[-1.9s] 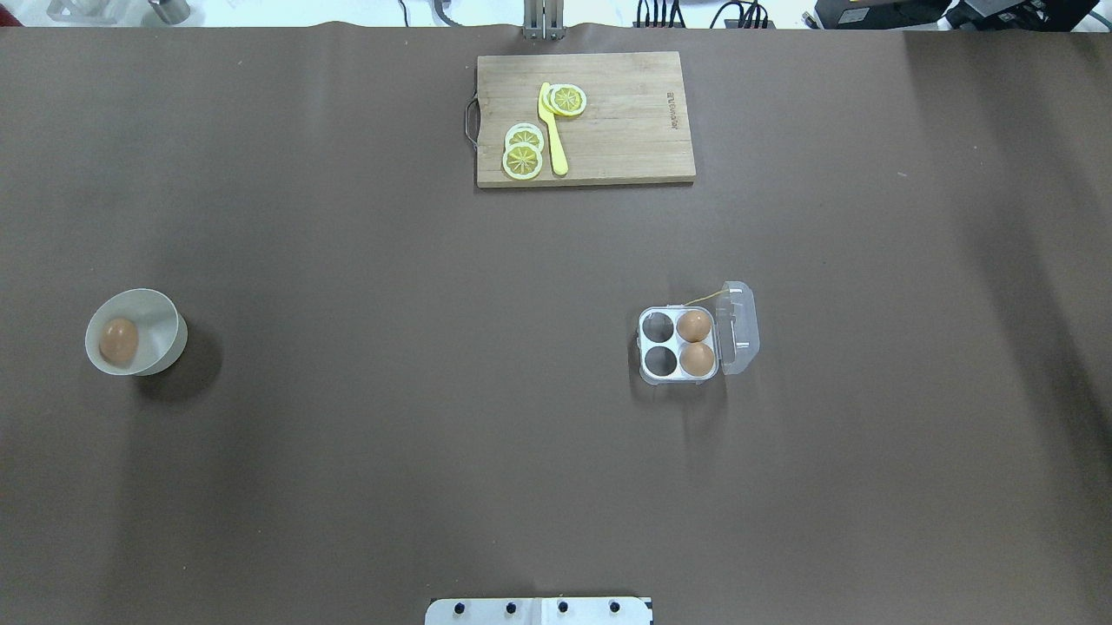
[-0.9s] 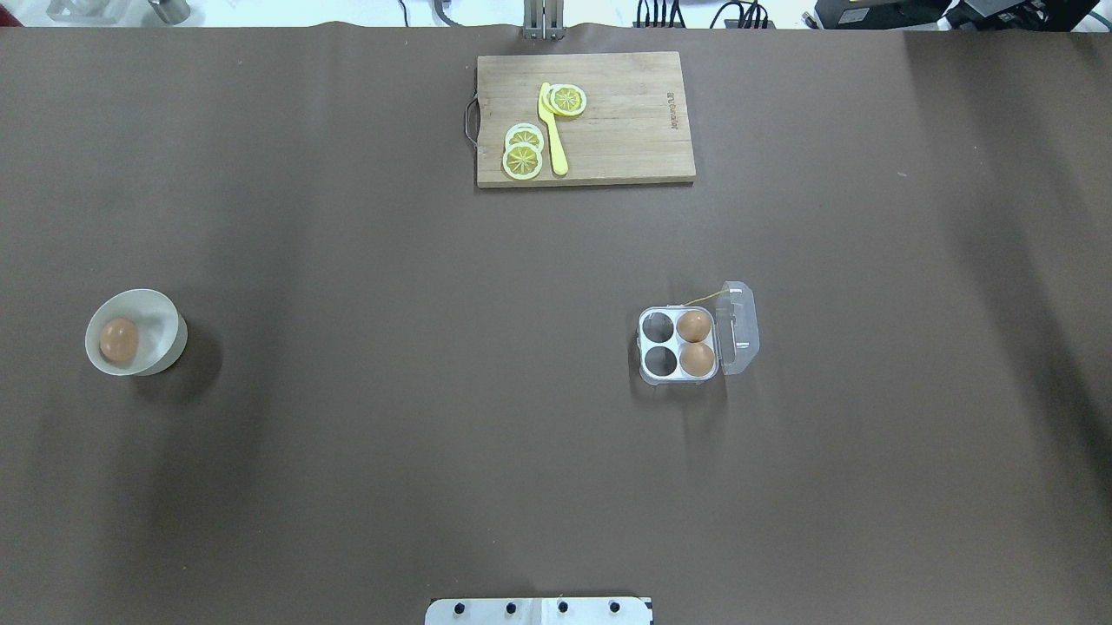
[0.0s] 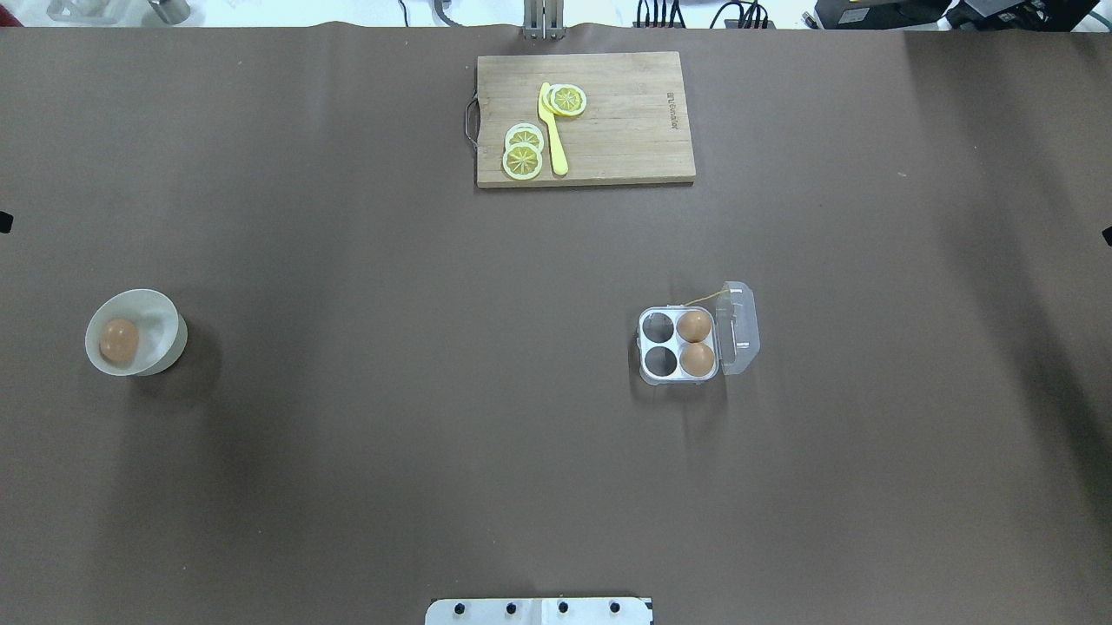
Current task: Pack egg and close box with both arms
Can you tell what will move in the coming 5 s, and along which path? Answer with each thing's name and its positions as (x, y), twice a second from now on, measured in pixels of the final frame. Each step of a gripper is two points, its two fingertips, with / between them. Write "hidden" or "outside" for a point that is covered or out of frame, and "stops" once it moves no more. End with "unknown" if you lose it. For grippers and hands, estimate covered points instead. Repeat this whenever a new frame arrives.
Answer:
robot's left gripper: outside/(3, 225) (27, 236)/(92, 236) (77, 264)/(141, 264) (75, 289)/(139, 289) (83, 311)/(146, 312) (104, 323)/(167, 323) (95, 333)/(158, 334) (97, 337)/(160, 338) (106, 337)/(167, 340) (118, 339)/(172, 342) (124, 340)/(172, 344)

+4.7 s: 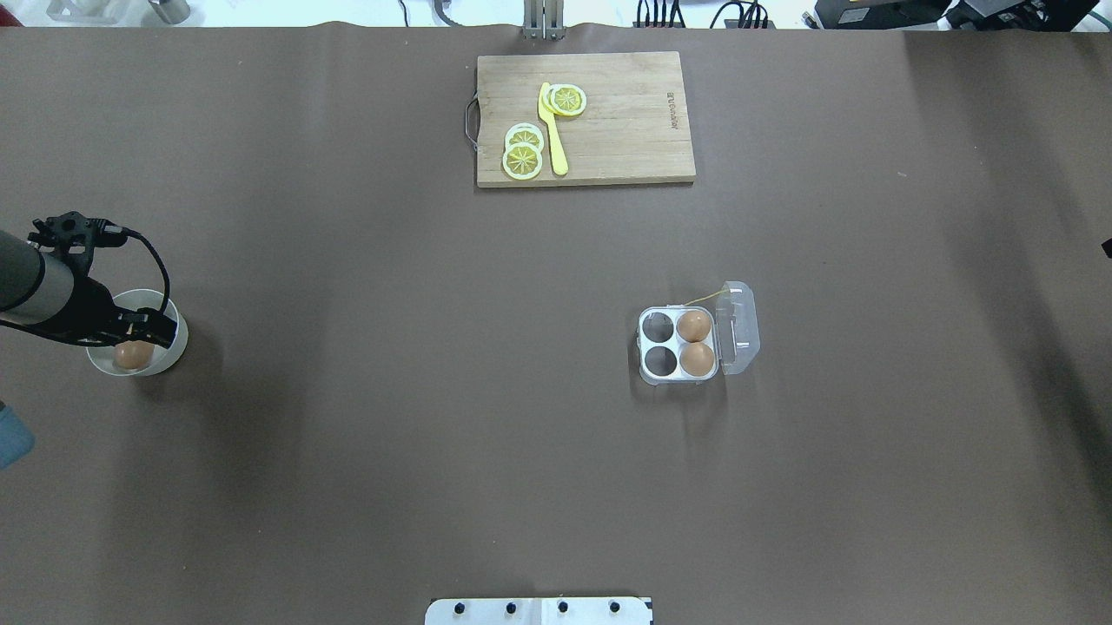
brown egg: (134, 352) (134, 352) (135, 352) (143, 350) (146, 348) (145, 341) (156, 327) (195, 290) (271, 264) (340, 274) (401, 273)
robot's left gripper: (123, 340)/(172, 343) (123, 341)/(170, 345) (125, 341)/(169, 345) (135, 343)/(166, 345) (141, 341)/(172, 344) (143, 338)/(173, 340) (144, 318)/(174, 319) (203, 274)/(232, 275) (266, 256)/(293, 255) (340, 268)/(364, 264) (396, 265)/(421, 258)

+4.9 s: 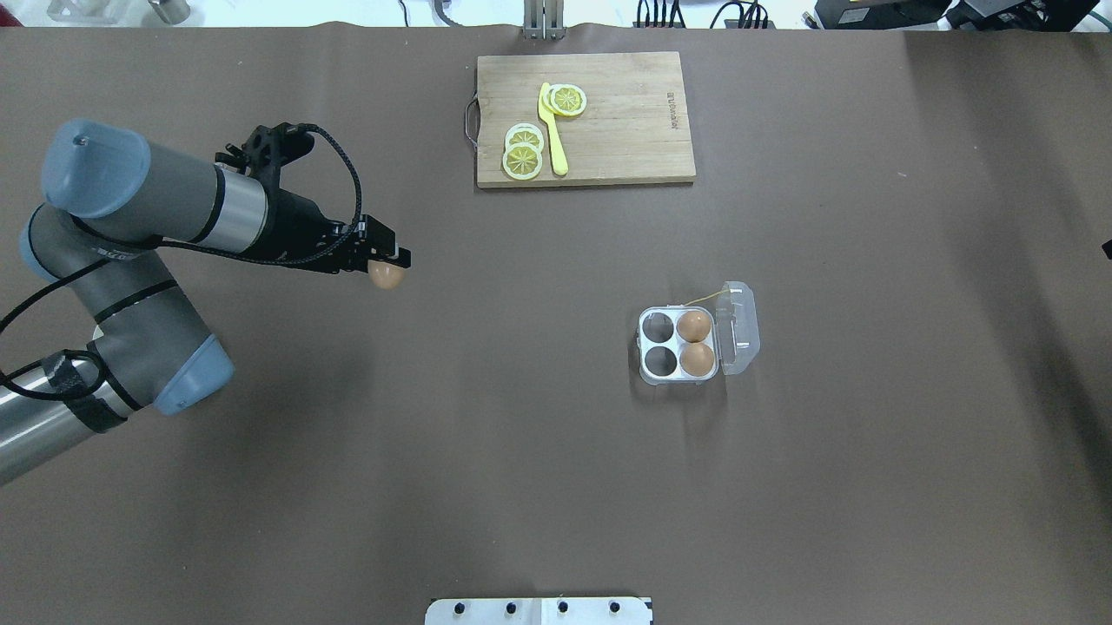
brown egg: (386, 273) (448, 276) (489, 274) (536, 276) (590, 283) (623, 289) (646, 295) (661, 317) (670, 330) stops
robot's left gripper: (383, 266)/(408, 259) (443, 271)/(468, 262) (498, 268)/(525, 257) (543, 276)/(572, 265) (588, 278)/(618, 266) (623, 281)/(653, 269) (635, 283)/(665, 273) (645, 313)/(676, 303) (657, 331)/(687, 322) stops

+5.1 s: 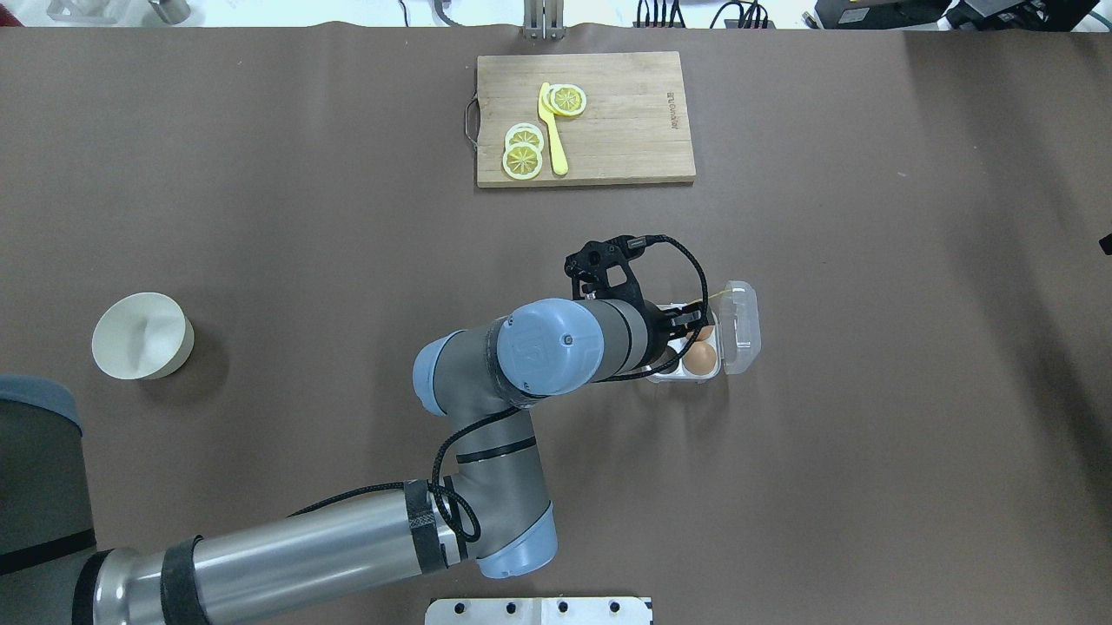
robot's left gripper: (651, 330)/(696, 317) (631, 306)/(688, 290) (530, 260)/(594, 245) (391, 199)/(460, 192) (234, 158)/(307, 164) (65, 136)/(138, 154) outside outside outside outside outside
robot's right gripper: outside outside outside (1097, 247)/outside (1051, 238)/(1094, 242) (992, 221)/(1031, 225) (905, 233)/(923, 233) (825, 247)/(827, 247) (783, 281)/(783, 281) (759, 318)/(759, 317) (742, 323)/(742, 323)

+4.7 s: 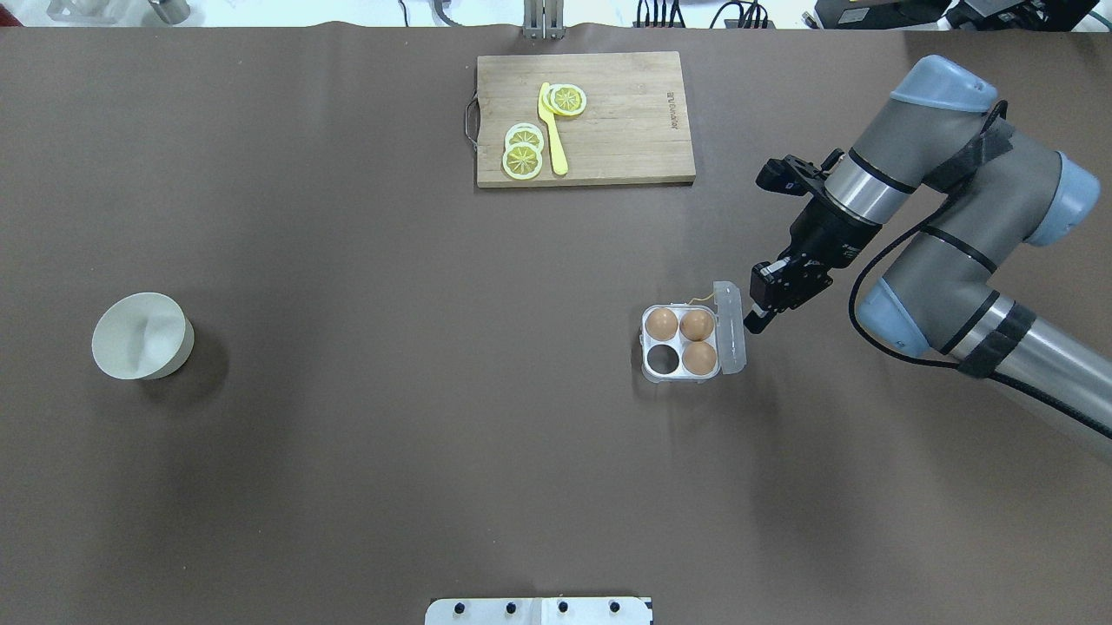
robot's right gripper: (752, 326)/(752, 326) (727, 315)/(727, 315) (719, 304)/(720, 304) (761, 238)/(767, 239) (832, 168)/(861, 174) (920, 131)/(970, 140) (1008, 134)/(1057, 138) (1086, 141)/outside outside outside outside

